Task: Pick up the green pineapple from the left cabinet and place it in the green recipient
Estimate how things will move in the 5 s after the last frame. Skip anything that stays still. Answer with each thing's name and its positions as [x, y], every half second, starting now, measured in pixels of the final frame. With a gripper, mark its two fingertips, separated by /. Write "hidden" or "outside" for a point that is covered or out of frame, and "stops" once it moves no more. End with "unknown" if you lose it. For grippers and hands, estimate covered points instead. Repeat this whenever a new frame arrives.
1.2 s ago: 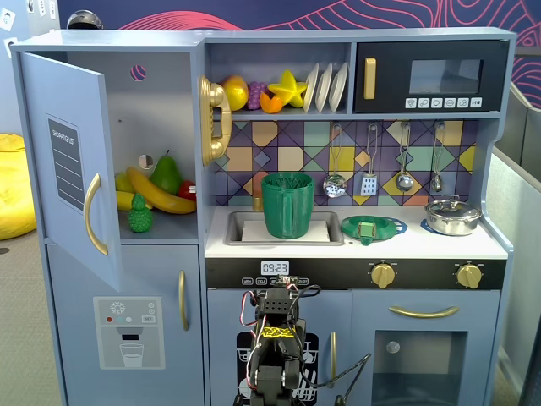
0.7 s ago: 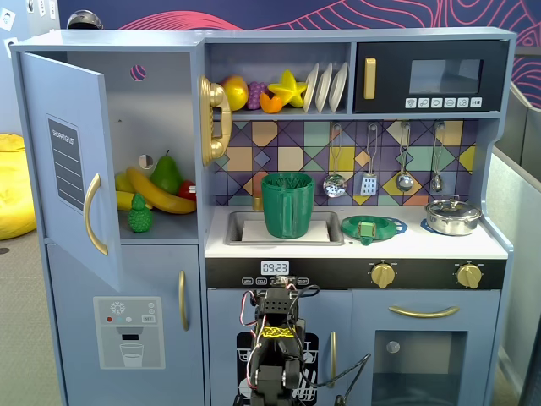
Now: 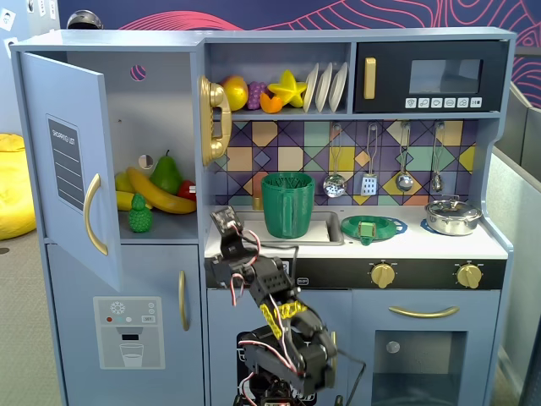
green toy pineapple: [140, 214] [140, 214] [140, 214] [140, 214] [140, 214] [142, 213] [144, 212] [148, 207] [180, 192] [224, 176] hidden
gripper: [209, 251]/[210, 250] [171, 216]/[190, 208] [157, 204]/[178, 196] [158, 211]/[181, 205] [152, 209]/[176, 203] [148, 205]/[170, 200] [143, 201]/[160, 198] [151, 204]/[159, 200] [170, 176]/[178, 171] [263, 154]/[272, 153] [289, 142]/[298, 142]

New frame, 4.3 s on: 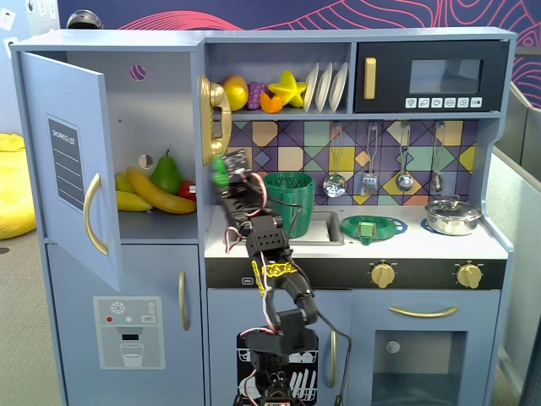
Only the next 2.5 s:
gripper: [229, 161]/[238, 158] [288, 142]/[297, 142] [291, 145]/[306, 146] [290, 142]/[317, 144] [287, 249]/[305, 252] [284, 350]/[296, 351]

